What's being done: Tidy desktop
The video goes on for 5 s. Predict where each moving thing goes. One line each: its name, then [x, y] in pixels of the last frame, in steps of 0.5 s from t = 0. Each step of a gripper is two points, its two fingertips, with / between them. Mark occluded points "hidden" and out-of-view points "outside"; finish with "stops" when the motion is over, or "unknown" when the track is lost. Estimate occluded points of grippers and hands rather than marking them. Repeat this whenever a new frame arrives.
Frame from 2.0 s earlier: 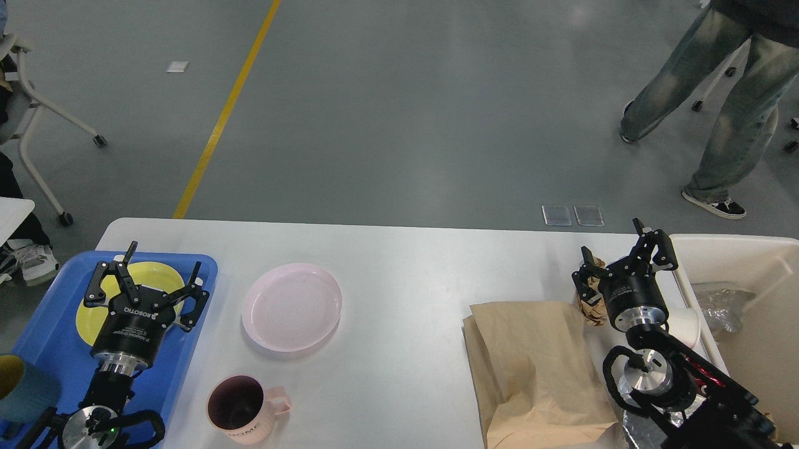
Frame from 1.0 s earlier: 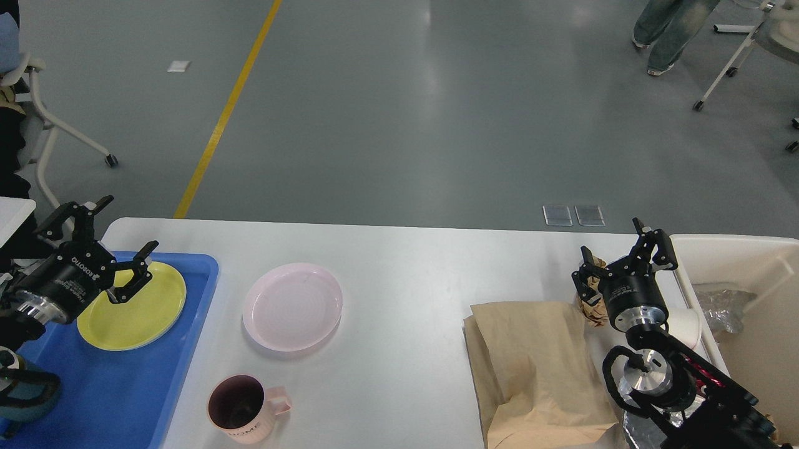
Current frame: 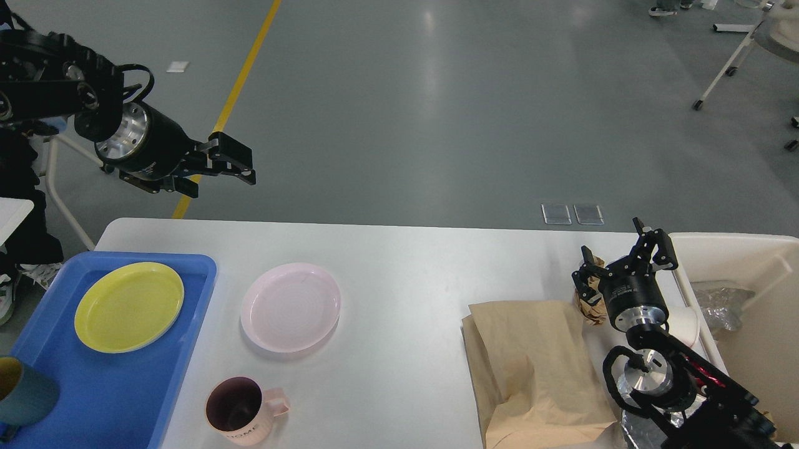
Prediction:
pink HOME mug: [245, 409] [245, 409] [245, 409] [245, 409] [245, 409] [245, 409] [244, 408] [241, 401] [217, 342] [201, 306] [117, 318]
robot's left gripper: [257, 178]/[203, 189] [325, 229]/[251, 216] [265, 255]/[191, 267] [234, 344]/[172, 354] [214, 403]/[158, 400] [235, 401]/[194, 397] [233, 416]/[228, 416] [221, 412]/[221, 412] [187, 354]/[187, 354] [175, 308]/[175, 308] [83, 327]/[83, 327]

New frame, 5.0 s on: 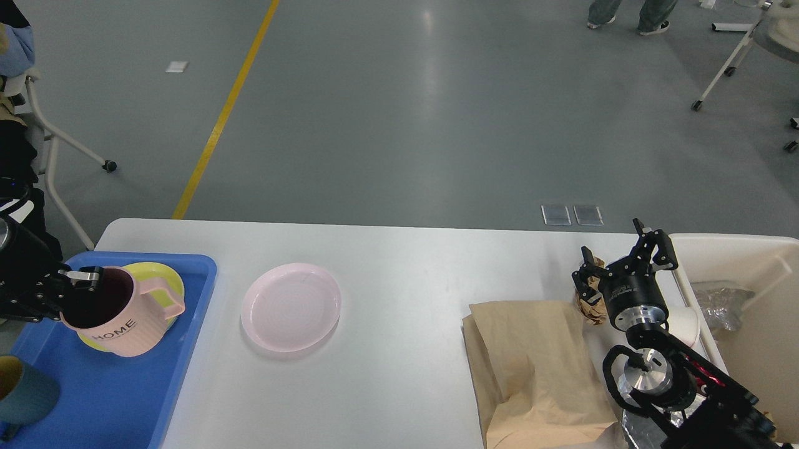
pink HOME mug: [120, 312] [79, 385] [90, 394] stops
robot's left gripper: [90, 322]/[90, 322] [49, 397]/[49, 397] [75, 404]/[51, 412] [96, 378]/[38, 397] [92, 355]/[28, 373] [198, 237]/[133, 245] [280, 237]/[213, 248] [271, 251]/[216, 271] [269, 301]/[240, 340] [256, 315]/[233, 347] [257, 329]/[240, 355]

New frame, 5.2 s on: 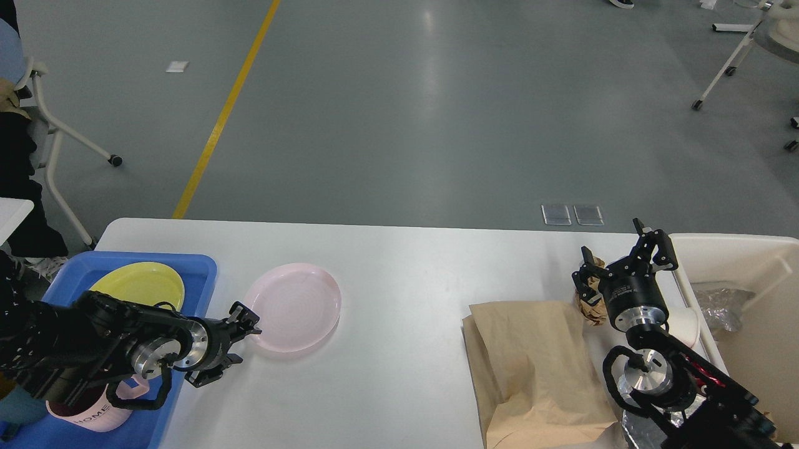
pink plate: [292, 308] [292, 308] [294, 309] [290, 307] [251, 283] [188, 243] [128, 221] [125, 256] [125, 288] [129, 304] [129, 304]
robot's left gripper: [258, 330]/[241, 357] [263, 332]/[254, 348] [269, 343]/[266, 349] [269, 348]/[269, 348] [221, 325]/[221, 325] [178, 243]/[178, 243] [89, 264]/[89, 264] [89, 317]/[89, 317] [104, 314]/[89, 337] [93, 296]/[65, 343] [105, 149]/[123, 201]

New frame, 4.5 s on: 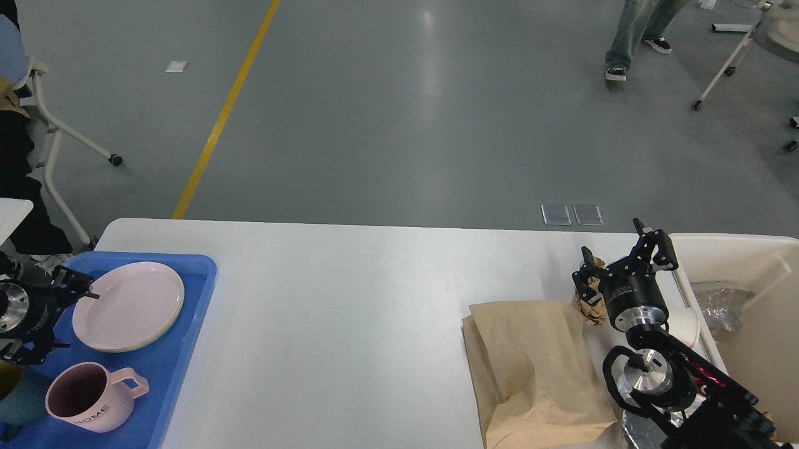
robot's left gripper: [90, 291]/[62, 339] [105, 146]/[126, 197] [117, 135]/[172, 162] [143, 206]/[198, 230] [137, 209]/[193, 232] [134, 213]/[193, 229] [115, 195]/[177, 210] [144, 219]/[200, 235] stops

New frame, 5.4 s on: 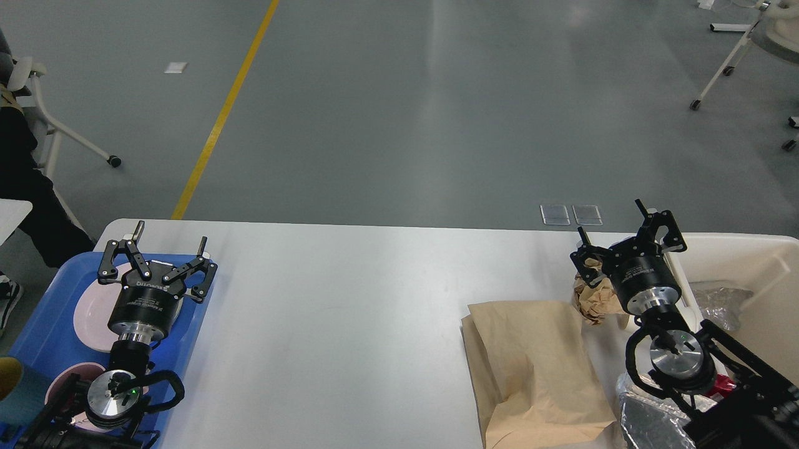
robot's right gripper: [635, 204]/[584, 230] [621, 210]/[572, 237] [613, 208]/[565, 236] [615, 195]/[565, 223] [628, 172]/[584, 209] [577, 197]/[595, 239] [544, 241]/[605, 249] [534, 279]/[607, 278] [514, 329]/[576, 337] [509, 376]/[565, 375] [497, 384]/[547, 386]

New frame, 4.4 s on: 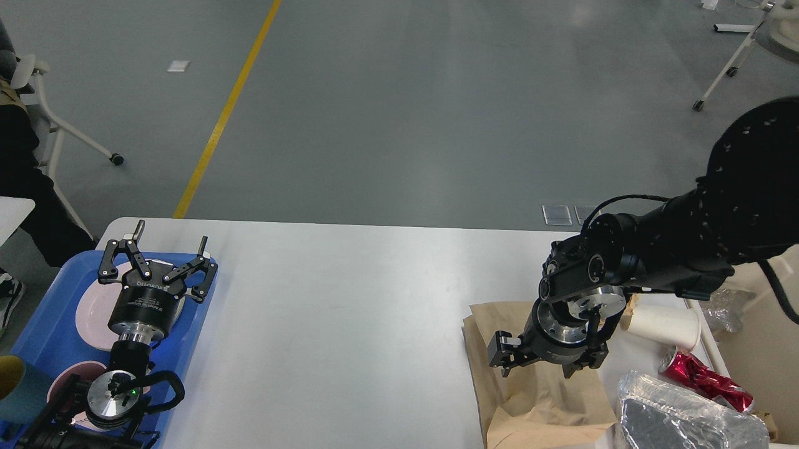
brown paper bag: [537, 374] [529, 380] [521, 386] [511, 390] [504, 379] [518, 315] [579, 260] [688, 245] [774, 329] [767, 342] [766, 345]
robot's right gripper: [508, 371]/[565, 370] [499, 385]/[551, 387] [511, 404]/[514, 404] [501, 406]/[501, 406] [495, 392]/[495, 392] [502, 319]/[502, 319] [577, 242]/[577, 242] [712, 233]/[712, 233] outside [791, 355]/[791, 355] [750, 371]/[792, 396]

